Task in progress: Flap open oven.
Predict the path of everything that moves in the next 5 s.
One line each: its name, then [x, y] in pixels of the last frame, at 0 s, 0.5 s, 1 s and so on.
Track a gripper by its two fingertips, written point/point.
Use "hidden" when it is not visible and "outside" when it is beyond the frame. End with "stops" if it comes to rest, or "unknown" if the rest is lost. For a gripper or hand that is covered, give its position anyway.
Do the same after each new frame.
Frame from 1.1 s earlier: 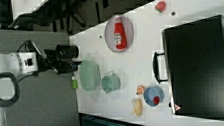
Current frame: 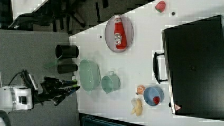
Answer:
oven door with black handle: [163, 68] [163, 68] [163, 68] [163, 68] [163, 68] [163, 68] [162, 67] [160, 67] [158, 67] stops
robot gripper: [77, 82]/[80, 87] [89, 82]/[87, 81] [110, 78]/[107, 76] [135, 72]/[132, 73] [149, 70]/[146, 71] [160, 70]/[157, 70] [165, 69]/[161, 69] [159, 67]/[156, 68] [153, 66]/[151, 67] [151, 66]/[148, 66] [151, 67]/[149, 67]

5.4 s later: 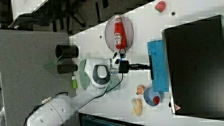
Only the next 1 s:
robot gripper: [151, 68]/[149, 68] [136, 64]/[133, 64] [126, 62]/[124, 63]

